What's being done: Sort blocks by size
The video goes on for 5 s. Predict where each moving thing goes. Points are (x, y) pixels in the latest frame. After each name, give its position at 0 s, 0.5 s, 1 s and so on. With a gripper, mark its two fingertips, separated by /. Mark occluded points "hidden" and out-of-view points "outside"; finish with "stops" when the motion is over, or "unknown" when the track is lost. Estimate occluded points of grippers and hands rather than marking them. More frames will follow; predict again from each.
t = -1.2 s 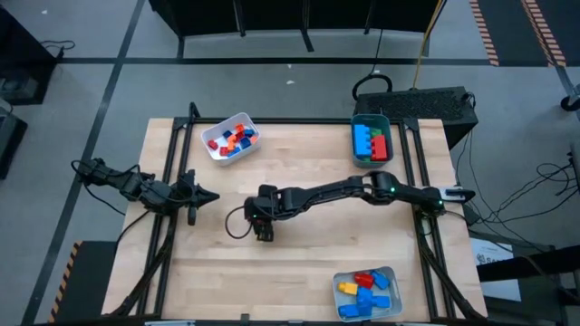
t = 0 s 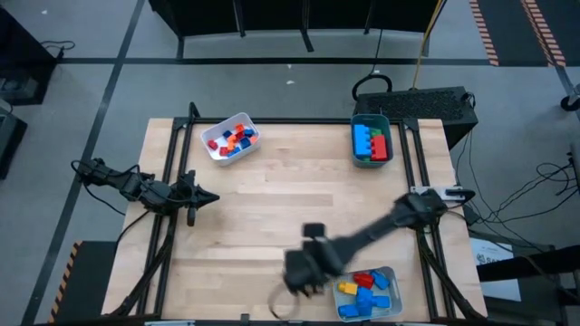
robot's left gripper: (219, 198)/(219, 198) (219, 197)/(219, 197) (219, 197)/(219, 197) (219, 197)/(219, 197) (219, 197)/(219, 197) (213, 196)/(213, 196) (148, 210)/(147, 210) (143, 207)/(143, 207) (178, 224)/(178, 224) (214, 222)/(214, 222) (221, 215)/(221, 215)
robot's right gripper: (304, 257)/(304, 250) (354, 287)/(356, 279) (380, 287)/(383, 282) (377, 298)/(381, 293) (372, 303)/(383, 287) (361, 257)/(365, 232) (414, 284)/(393, 259) (436, 245)/(415, 225) (428, 250)/(408, 233) (424, 252)/(405, 236) (406, 259)/(390, 243)

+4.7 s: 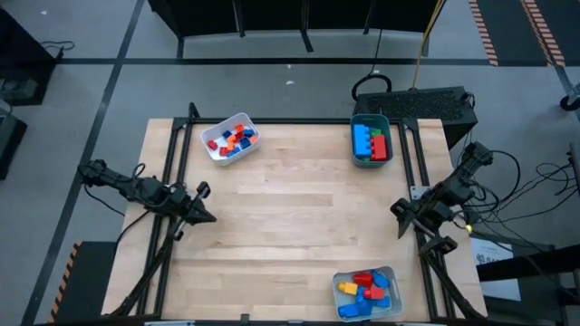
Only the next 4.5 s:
robot's left gripper: (216, 220)/(216, 220) (222, 210)/(222, 210) (223, 200)/(223, 200) (224, 195)/(224, 195) stops
robot's right gripper: (419, 255)/(401, 239) (398, 257)/(384, 242) (387, 247)/(377, 229) (369, 220)/(365, 201) (365, 212)/(363, 193) stops

